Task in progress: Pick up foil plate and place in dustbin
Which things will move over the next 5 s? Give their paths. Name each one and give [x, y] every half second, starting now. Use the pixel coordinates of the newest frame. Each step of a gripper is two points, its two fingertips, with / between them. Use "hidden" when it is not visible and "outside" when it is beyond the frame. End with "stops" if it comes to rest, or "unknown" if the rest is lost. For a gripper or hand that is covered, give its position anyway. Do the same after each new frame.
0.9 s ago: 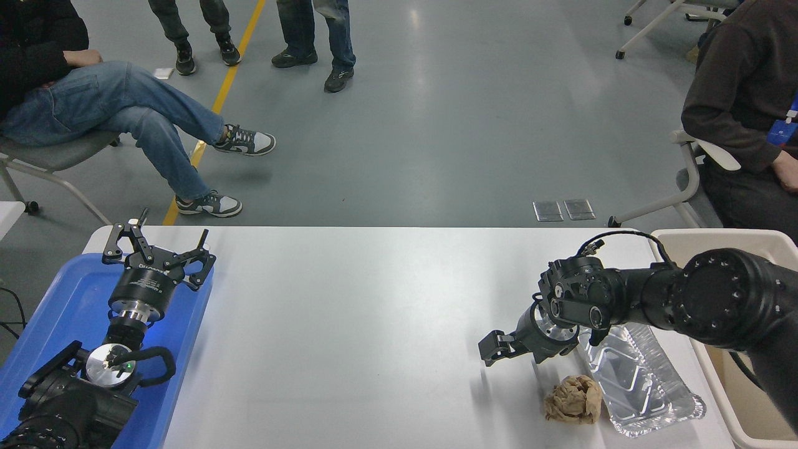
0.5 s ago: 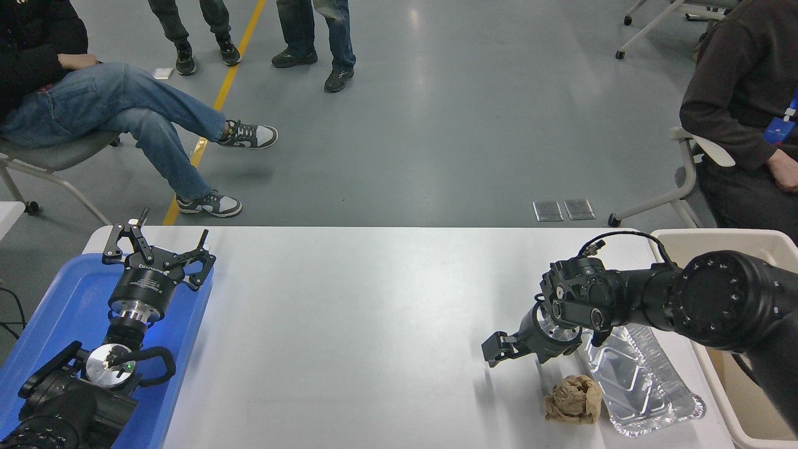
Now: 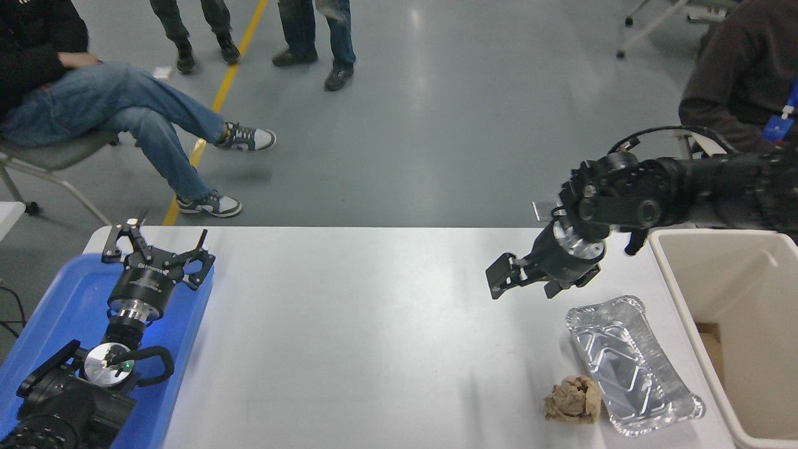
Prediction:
silver foil tray: [632, 365] [632, 365] [632, 365] [632, 365] [632, 365] [632, 365] [624, 366] [615, 354] [647, 315] [713, 229] [742, 210]
crumpled brown paper ball: [574, 400] [574, 400] [574, 400] [574, 400] [574, 400] [574, 400] [569, 402] [554, 397] stops
robot's right gripper: [495, 307]/[544, 305] [594, 210]/[661, 212] [660, 170]/[741, 168] [707, 241]/[780, 233] [644, 315]/[700, 315] [635, 346]/[686, 345] [650, 354]/[650, 354] [646, 349]/[646, 349] [689, 303]/[689, 303] [780, 206]/[780, 206] outside

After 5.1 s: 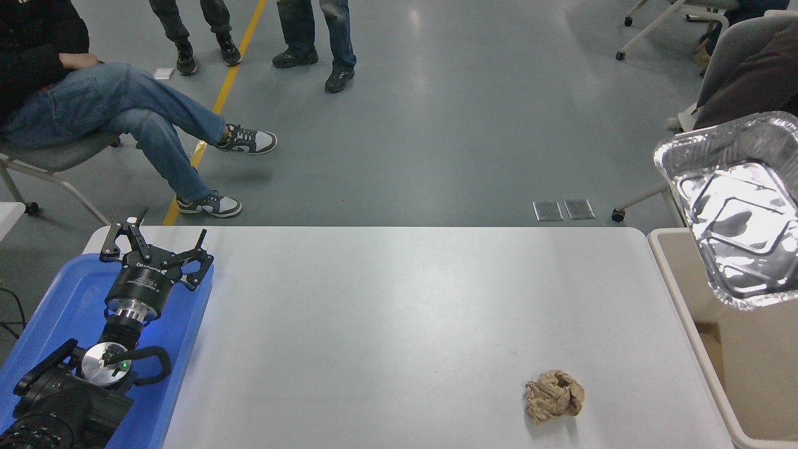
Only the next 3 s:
silver foil tray: [744, 208] [783, 231] [779, 309] [761, 329] hidden hidden hidden
robot's right gripper: outside outside outside [778, 328]/outside [753, 281]/outside [687, 243]/[753, 247] [622, 248]/[690, 249]

